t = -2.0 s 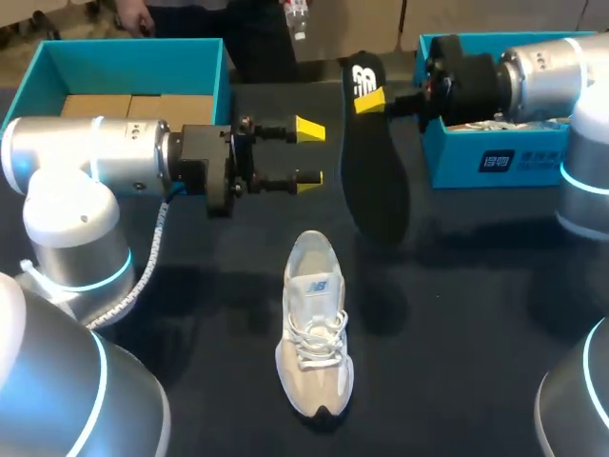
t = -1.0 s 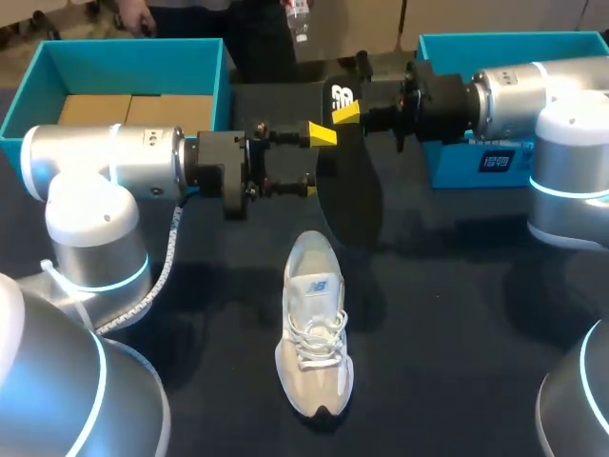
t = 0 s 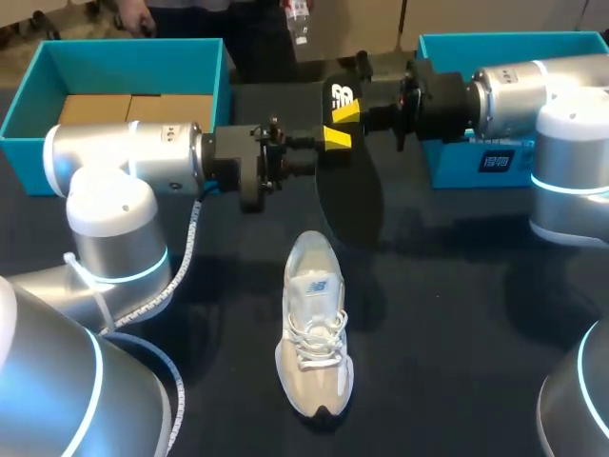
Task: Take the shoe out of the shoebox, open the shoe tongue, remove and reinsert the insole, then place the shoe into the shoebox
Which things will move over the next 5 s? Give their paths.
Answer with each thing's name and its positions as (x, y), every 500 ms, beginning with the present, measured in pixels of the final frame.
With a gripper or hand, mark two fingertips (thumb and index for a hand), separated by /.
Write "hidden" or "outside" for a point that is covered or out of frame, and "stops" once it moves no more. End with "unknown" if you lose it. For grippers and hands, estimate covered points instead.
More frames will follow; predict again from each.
black and blue insole: (348, 163) (349, 162) (350, 160) (350, 156) (324, 166) (299, 177) (272, 182) (273, 161) (278, 149) (284, 149) (285, 156)
clear plastic water bottle: (297, 11) (299, 10) (300, 10) (299, 9) (298, 8) (296, 8) (300, 8) (321, 12) (367, 34) (348, 10) (316, 22)
hand on the left: (154, 30)/(143, 40) (155, 30)/(144, 40) (157, 29)/(146, 39) (156, 29)/(146, 38) (156, 28)/(148, 38) (155, 27)/(150, 37) (158, 25)/(154, 36) (175, 21)/(171, 31) (231, 22)/(221, 35) (298, 15)/(308, 16) (302, 21)/(305, 29)
hand on the right: outside outside outside outside outside outside outside (316, 6)/(337, 10) (359, 22)/(379, 36) (343, 12)/(359, 23) outside
robot's left gripper: (349, 144)/(348, 161) (352, 147)/(351, 159) (354, 149)/(353, 159) (349, 152)/(349, 154) (343, 152)/(342, 154) (303, 163)/(303, 166) (270, 173)/(270, 177) (271, 164)/(271, 168) (281, 157)/(280, 160) (282, 155)/(281, 157) (289, 159)/(290, 159)
robot's right gripper: (333, 121)/(333, 122) (333, 120)/(333, 122) (333, 120)/(333, 122) (332, 120)/(332, 122) (337, 112)/(336, 129) (367, 107)/(363, 145) (381, 106)/(377, 144) stops

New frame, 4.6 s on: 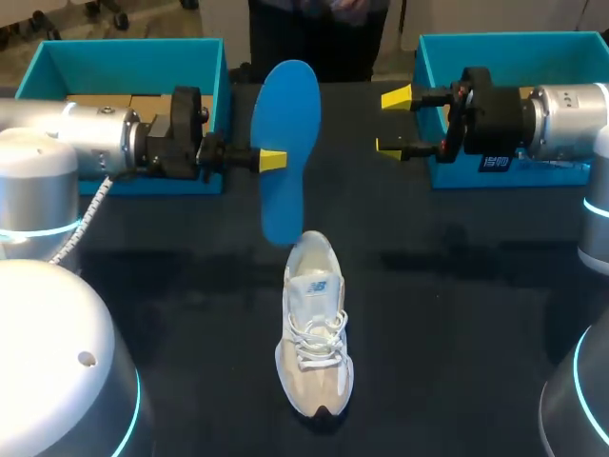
black and blue insole: (285, 149) (285, 158) (285, 167) (295, 167) (303, 167) stops
clear plastic water bottle: (341, 2) (309, 28) (278, 53) (277, 50) (274, 50) (260, 69) stops
hand on the left: (311, 13)/(326, 11) (300, 23)/(300, 33) (288, 33)/(273, 55) (268, 26)/(277, 42) (249, 23)/(279, 35) (238, 49)/(264, 65) (240, 49)/(265, 67) stops
robot's left gripper: (286, 157)/(286, 159) (290, 159)/(290, 158) (287, 157)/(287, 156) (297, 155)/(297, 152) (304, 152)/(304, 149) stops
robot's right gripper: (381, 106)/(377, 144) (381, 106)/(377, 144) (381, 106)/(377, 144) (381, 107)/(377, 144) (355, 82)/(373, 123) (321, 59)/(362, 97) (298, 65)/(357, 88) (280, 86)/(344, 94) (287, 80)/(351, 93) (328, 76)/(383, 105) (357, 91)/(398, 128)

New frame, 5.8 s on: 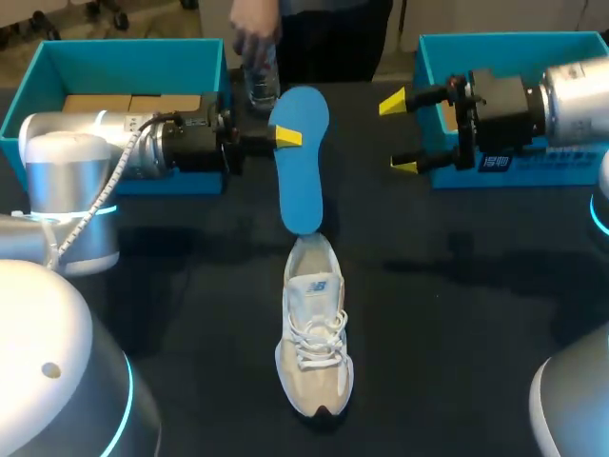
black and blue insole: (300, 157) (293, 135) (287, 120) (276, 119) (279, 125) (287, 146) (291, 152) (298, 154) (309, 151) (322, 146) (328, 141)
robot's left gripper: (301, 143)/(301, 141) (292, 128)/(292, 128) (293, 125)/(292, 126) (281, 136)/(281, 139) (285, 137)/(284, 140) (291, 144)/(291, 148) (294, 147)/(294, 150) (298, 146)/(298, 148) (308, 141)/(308, 143) (322, 139)/(322, 141) (328, 133)/(328, 135)
robot's right gripper: (380, 114)/(391, 160) (381, 118)/(381, 164) (382, 116)/(381, 162) (382, 115)/(381, 161) (382, 115)/(381, 160) (382, 115)/(381, 160) (382, 115)/(381, 160) (382, 114)/(381, 160) (364, 126)/(366, 170) (337, 134)/(341, 163) (328, 140)/(330, 158)

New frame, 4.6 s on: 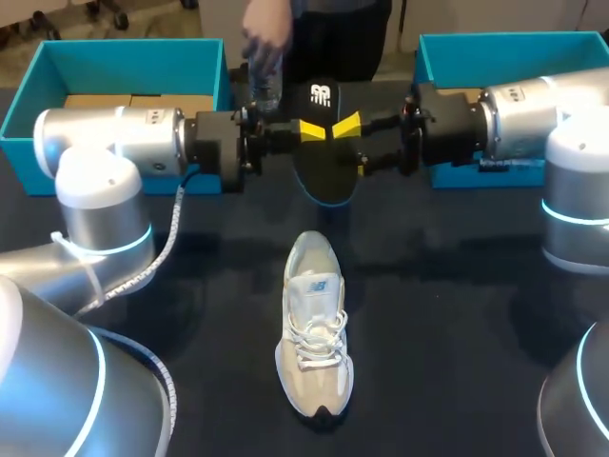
black and blue insole: (325, 145) (329, 140) (329, 140) (329, 135) (329, 139) (330, 138) (335, 139) (340, 138) (346, 137) (343, 139) (338, 144)
robot's left gripper: (324, 137)/(324, 139) (328, 132)/(328, 135) (328, 131)/(328, 134) (329, 131)/(329, 133) (329, 131)/(329, 133) (329, 131)/(329, 133) (329, 129)/(329, 134) (303, 124)/(297, 162) (293, 120)/(278, 167) (283, 137)/(255, 180) (278, 152)/(246, 197)
robot's right gripper: (333, 136)/(337, 163) (327, 140)/(329, 157) (327, 145)/(328, 157) (324, 147)/(325, 154) (323, 149)/(324, 156) (324, 151)/(324, 154) (326, 150)/(326, 152) (344, 153)/(344, 155) (346, 157)/(346, 158) (338, 167)/(339, 168) (333, 167)/(333, 167)

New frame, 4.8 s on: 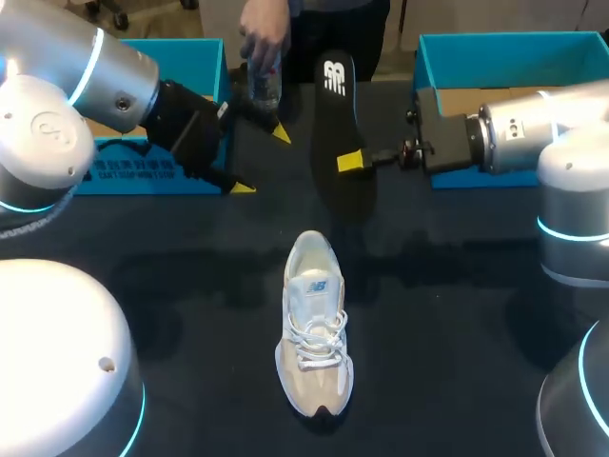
black and blue insole: (342, 140) (334, 148) (327, 156) (320, 163) (315, 169) (305, 182) (302, 185) (302, 189) (304, 194) (307, 200) (310, 206)
robot's left gripper: (285, 143)/(254, 187) (276, 165)/(245, 209) (277, 169)/(244, 211) (272, 190)/(244, 231) (270, 202)/(245, 243) (265, 215)/(248, 254) (266, 236)/(249, 273) (269, 249)/(254, 287) (275, 255)/(260, 293) (279, 256)/(266, 294) (280, 257)/(269, 296)
robot's right gripper: (338, 167)/(338, 167) (327, 172)/(328, 172) (326, 177)/(327, 177) (315, 195)/(315, 195) (311, 198)/(311, 198) (300, 213)/(300, 213) (297, 218)/(297, 217) (294, 223)/(295, 222) (298, 225)/(299, 225) (304, 228)/(304, 228) (305, 235)/(306, 234)

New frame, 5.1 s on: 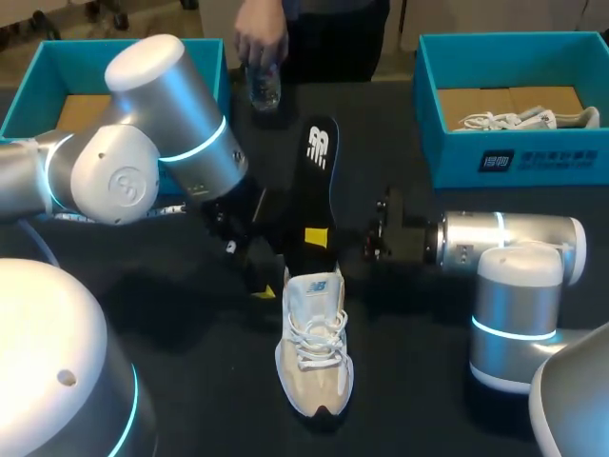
black and blue insole: (311, 208) (311, 218) (310, 228) (310, 235) (312, 242) (313, 242) (313, 240) (313, 239) (313, 246) (314, 257) (316, 268)
robot's right gripper: (305, 236)/(306, 235) (305, 242)/(306, 242) (305, 256)/(305, 256) (305, 263)/(306, 262) (308, 268)/(309, 267) (307, 269)/(308, 268) (304, 264)/(307, 261) (301, 243)/(304, 239) (301, 239)/(301, 239) (299, 266)/(300, 266) (297, 265)/(299, 262)

